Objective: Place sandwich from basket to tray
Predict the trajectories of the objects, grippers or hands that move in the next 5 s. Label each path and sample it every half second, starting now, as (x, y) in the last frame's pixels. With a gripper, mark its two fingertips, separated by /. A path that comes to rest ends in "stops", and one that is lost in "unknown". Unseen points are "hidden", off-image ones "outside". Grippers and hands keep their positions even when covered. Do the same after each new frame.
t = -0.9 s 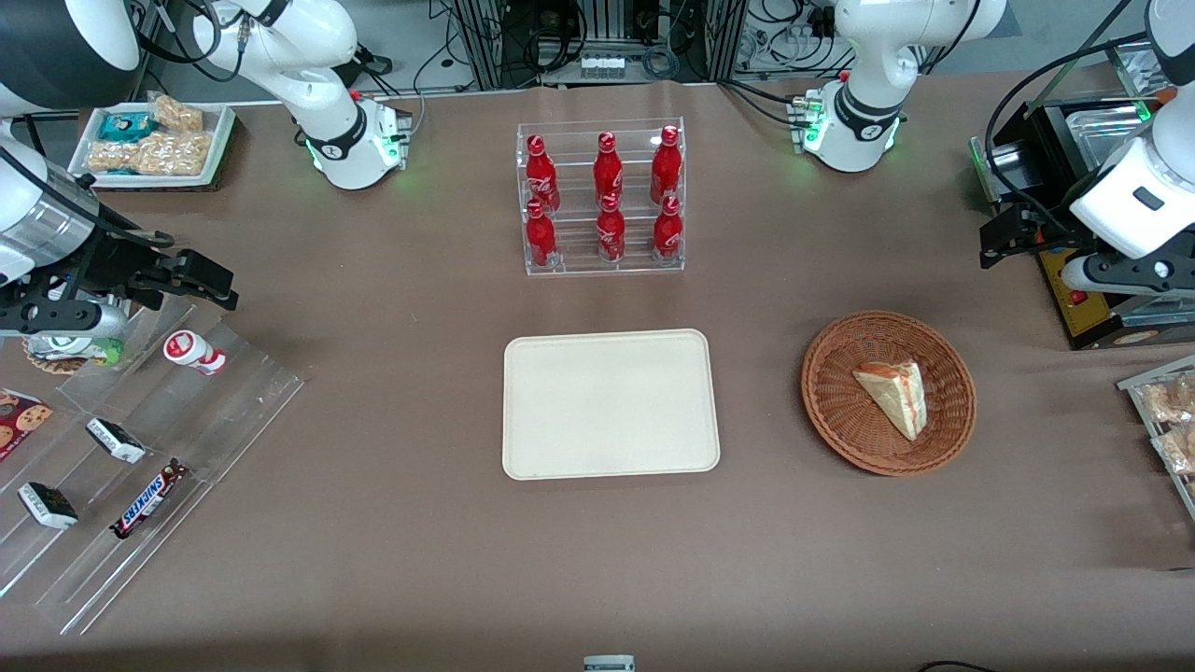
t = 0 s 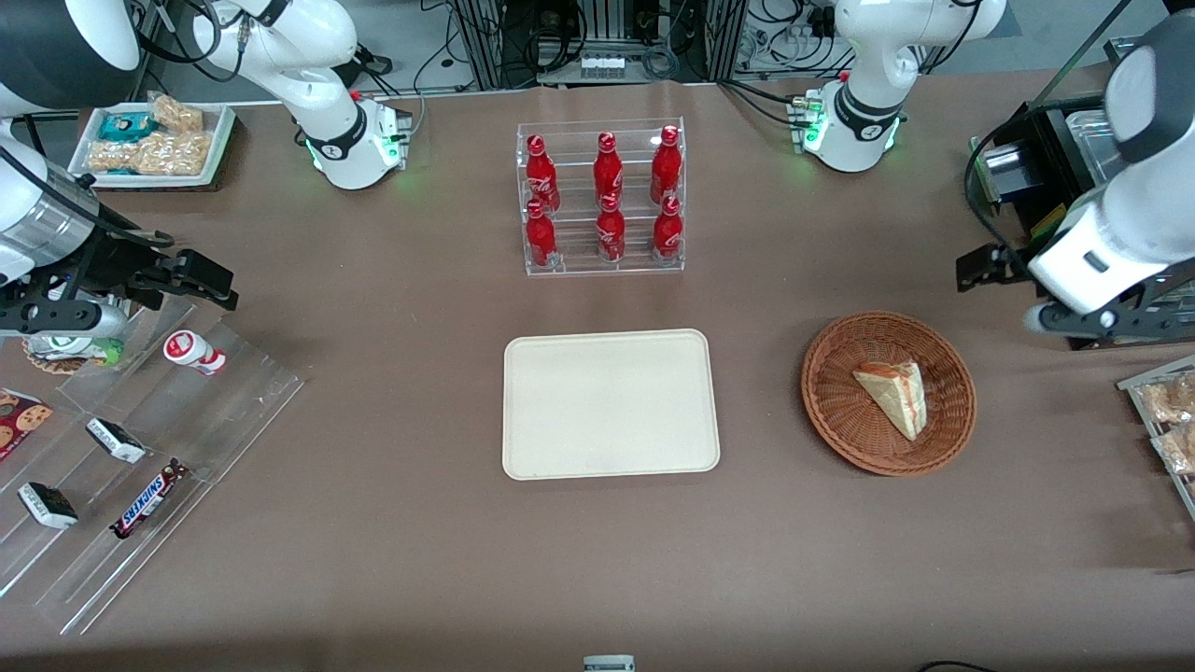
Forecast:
triangular sandwich: (896, 396) (896, 396) (896, 396) (896, 396) (867, 397) (750, 402) (633, 407) (615, 408) stops
gripper: (962, 286)/(1034, 290) (910, 354)/(969, 349) (895, 395)/(934, 364) (889, 398)/(911, 377) (888, 391)/(899, 383) (756, 391)/(765, 389) (631, 389)/(639, 388) (610, 391)/(622, 390) (597, 382)/(642, 376) (685, 365)/(747, 346) (840, 357)/(907, 343)

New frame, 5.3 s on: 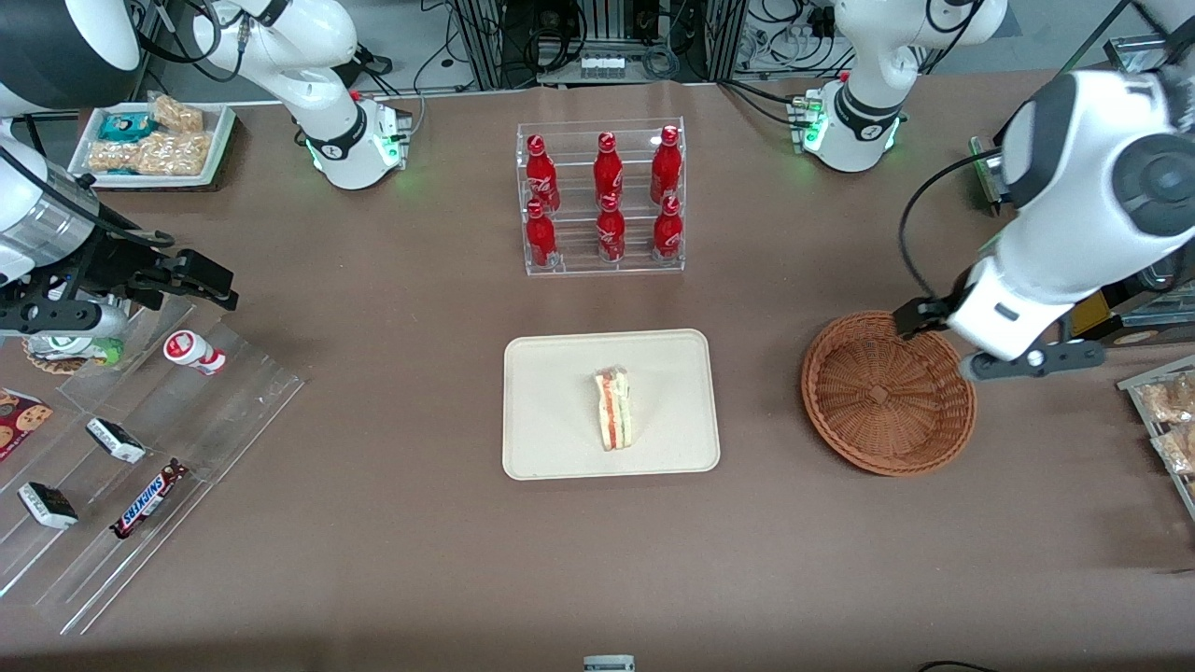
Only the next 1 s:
gripper: (906, 333)/(976, 324) (975, 274)/(1052, 277) (983, 250)/(1061, 257)

